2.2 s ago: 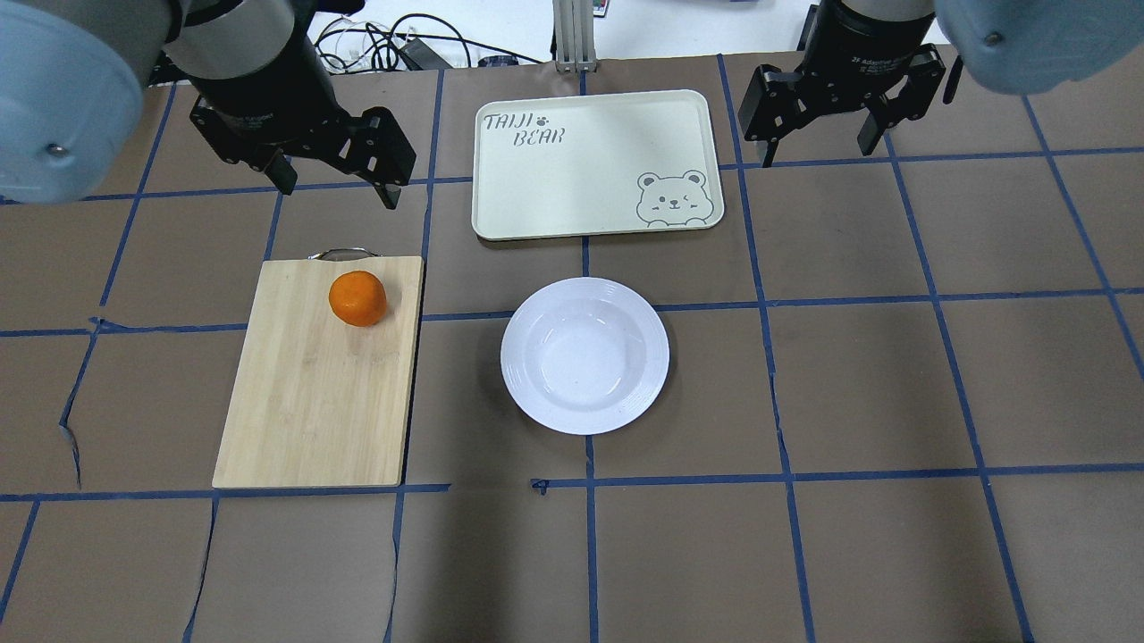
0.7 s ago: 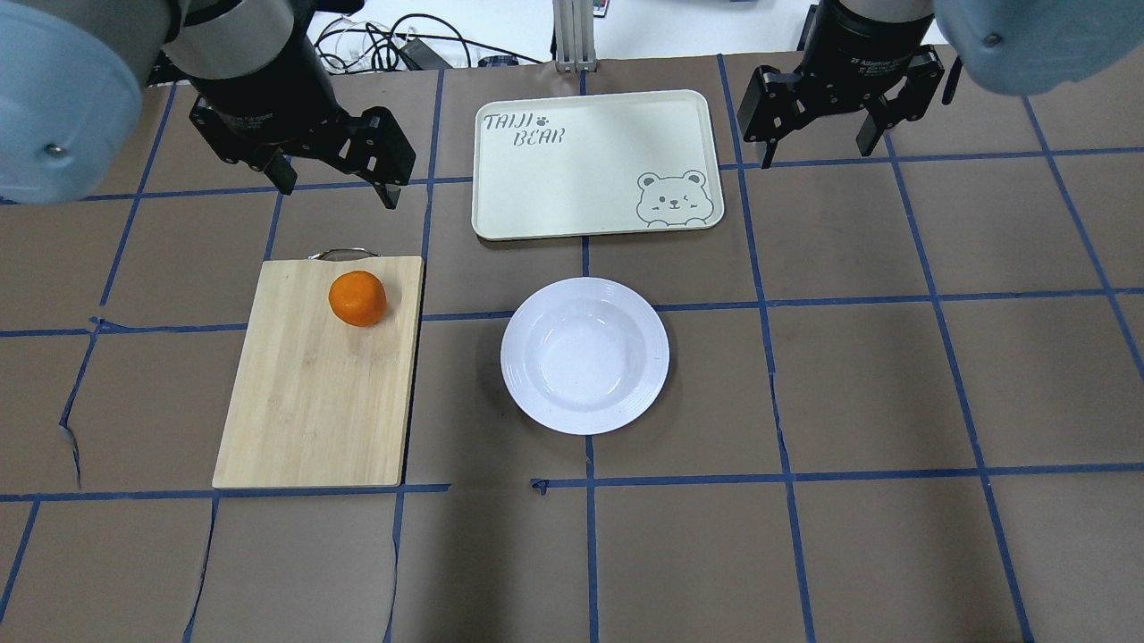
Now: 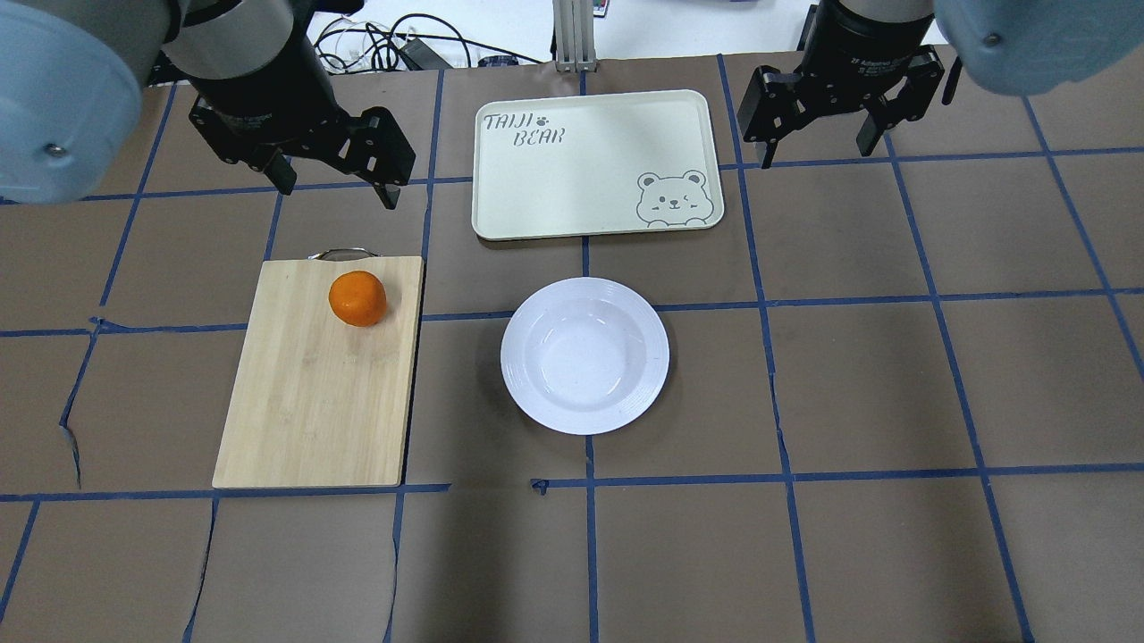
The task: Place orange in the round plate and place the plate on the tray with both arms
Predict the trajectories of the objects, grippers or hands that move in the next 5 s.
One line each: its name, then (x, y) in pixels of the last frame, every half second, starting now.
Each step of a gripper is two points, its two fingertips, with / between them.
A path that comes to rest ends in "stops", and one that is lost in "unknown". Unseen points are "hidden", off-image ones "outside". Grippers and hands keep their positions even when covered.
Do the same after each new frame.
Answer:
orange: (357, 298) (357, 298) (357, 298) (357, 298) (357, 297) (356, 294) (397, 280) (501, 312) (579, 354) (586, 362) (586, 363)
robot's left gripper: (294, 187)/(389, 199) (303, 196)/(395, 207) (326, 237)/(404, 246) (308, 270)/(377, 276) (322, 298)/(386, 302) (332, 298)/(381, 301) (368, 283)/(419, 283) (481, 319)/(533, 310) (557, 370)/(606, 354) (554, 365)/(615, 345) (519, 296)/(594, 275)

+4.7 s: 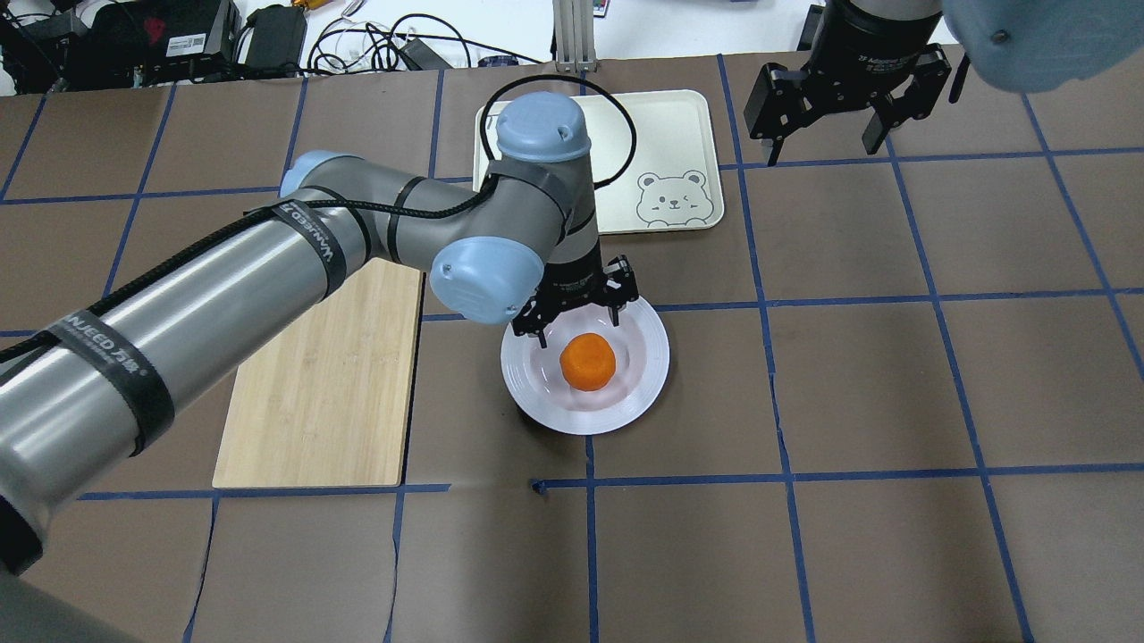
orange: (586, 363) (586, 363) (586, 363) (586, 363) (586, 363) (586, 363) (580, 358) (584, 346) (585, 330) (583, 278) (580, 200)
white round plate: (584, 355) (584, 355) (584, 355) (584, 355) (584, 355) (584, 355) (582, 354) (585, 344) (589, 330) (591, 278) (590, 197)
robot's left gripper: (545, 340)/(610, 320) (494, 274)/(578, 254) (446, 249)/(546, 232) (373, 227)/(471, 226) (303, 226)/(397, 226) (294, 231)/(388, 231) stops
robot's right gripper: (771, 158)/(863, 148) (762, 159)/(850, 155) (699, 229)/(768, 235) (651, 312)/(707, 321) (620, 332)/(671, 347) (617, 338)/(665, 353) (623, 346)/(650, 357) (634, 351)/(639, 354) (636, 341)/(639, 343) (641, 288)/(644, 290) (639, 206)/(642, 208)

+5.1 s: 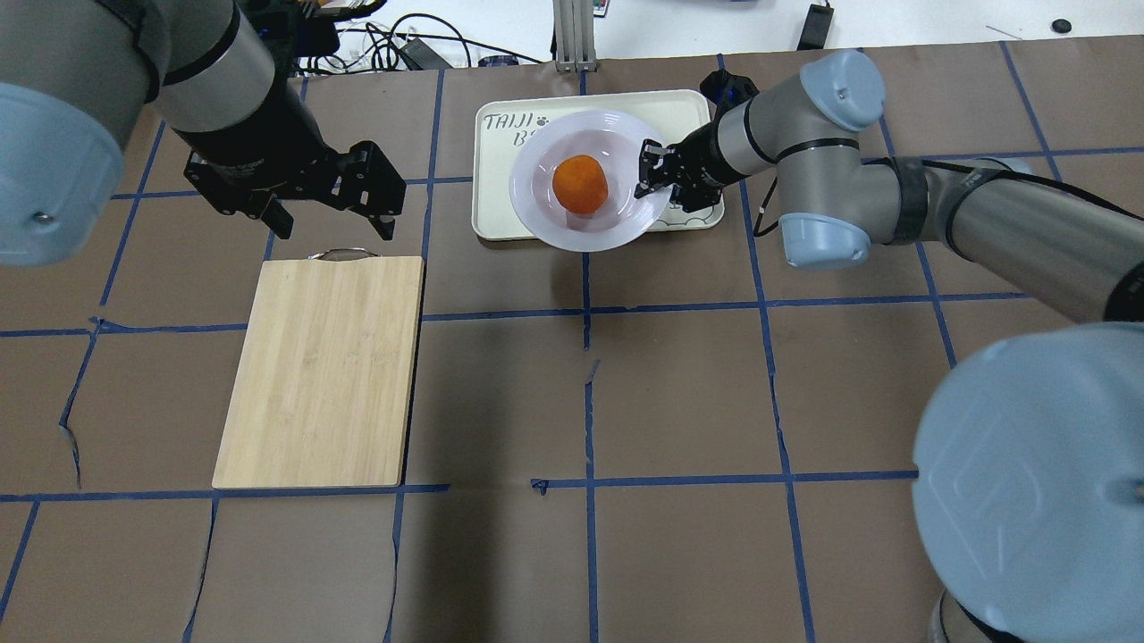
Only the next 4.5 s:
orange: (579, 184) (579, 150) (583, 157) stops
white round plate: (590, 180) (591, 145) (594, 151) stops
robot's right gripper: (638, 188)/(641, 190) (635, 149)/(637, 150) (637, 160)/(643, 164) (657, 146)/(694, 167) (723, 128)/(785, 144) (776, 128)/(861, 132) (748, 155)/(844, 150) (779, 171)/(877, 158) (791, 172)/(888, 162) (791, 170)/(888, 160)

